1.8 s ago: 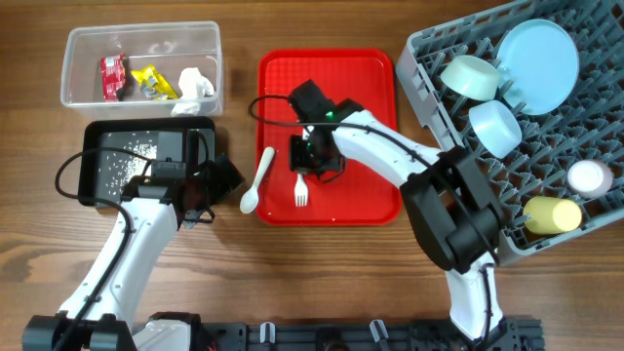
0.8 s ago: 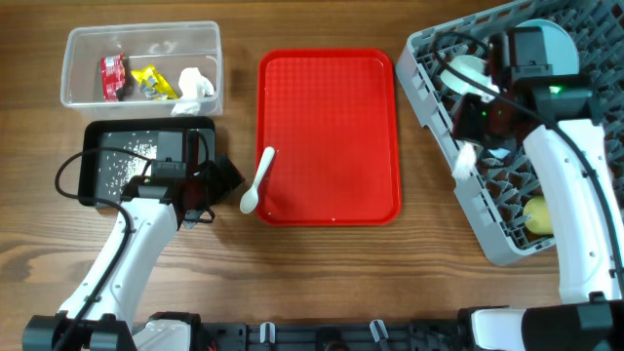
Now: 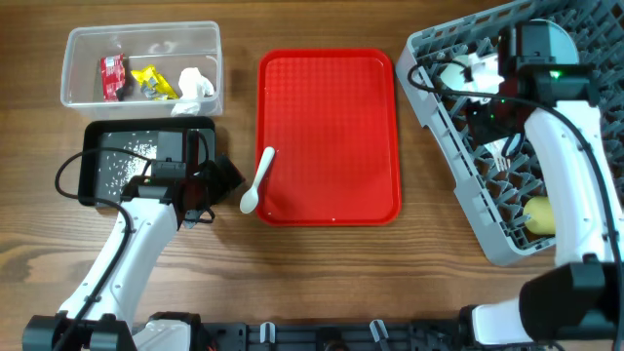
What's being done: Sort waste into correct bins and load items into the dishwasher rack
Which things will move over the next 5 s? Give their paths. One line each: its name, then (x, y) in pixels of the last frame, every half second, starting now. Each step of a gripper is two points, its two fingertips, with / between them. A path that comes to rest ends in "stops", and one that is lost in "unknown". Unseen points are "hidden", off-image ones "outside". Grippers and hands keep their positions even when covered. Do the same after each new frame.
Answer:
white plastic fork: (492, 136) (471, 169) (471, 169) hidden hidden (471, 169) stops
white plastic spoon: (256, 181) (256, 181) (256, 181) (256, 181) (256, 181) (256, 181) (264, 181) (275, 181) (287, 180) (364, 168) (458, 152)
robot's right gripper: (484, 127)/(487, 126) (442, 138)/(489, 122) (321, 102)/(357, 98) (267, 138)/(303, 147) (268, 147)/(295, 153) (259, 152)/(286, 156) (262, 156)/(279, 157) (267, 157)/(274, 157) (276, 154)/(278, 155) (388, 105)/(391, 105) (461, 110)/(463, 109)

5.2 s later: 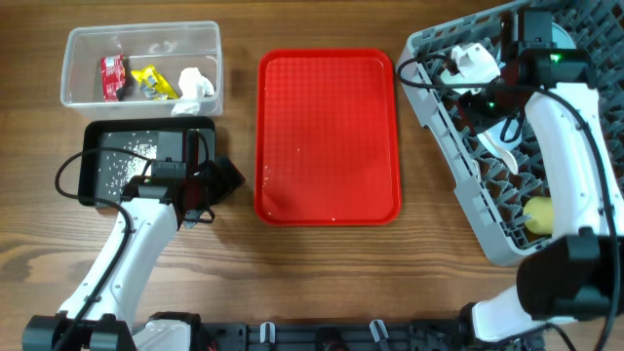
white plastic spoon: (495, 146) (486, 160) (480, 174) stops
robot's left gripper: (204, 204)/(238, 175) (204, 204)/(238, 175) (204, 204)/(238, 175) (204, 204)/(238, 175) (204, 204)/(238, 175) (204, 204)/(238, 175) (204, 204)/(238, 175) (204, 204)/(238, 175) (204, 204)/(238, 175) (201, 172)/(237, 148) (192, 182)/(238, 184)
robot's right gripper: (467, 114)/(469, 113) (444, 130)/(485, 107) (426, 122)/(469, 106) (460, 132)/(515, 138) (500, 137)/(561, 156) (464, 171)/(513, 180) (443, 182)/(488, 182) stops

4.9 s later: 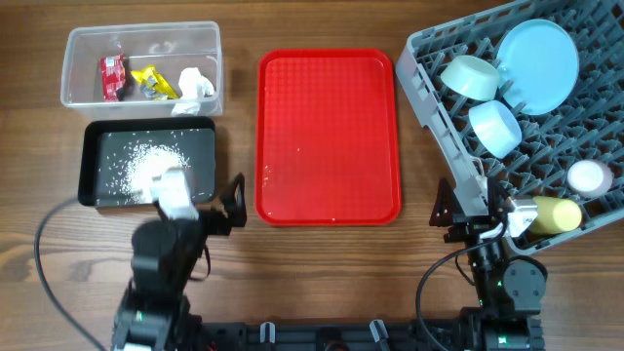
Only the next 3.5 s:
robot's left gripper: (195, 176)/(240, 177) (177, 186)/(224, 187) stops

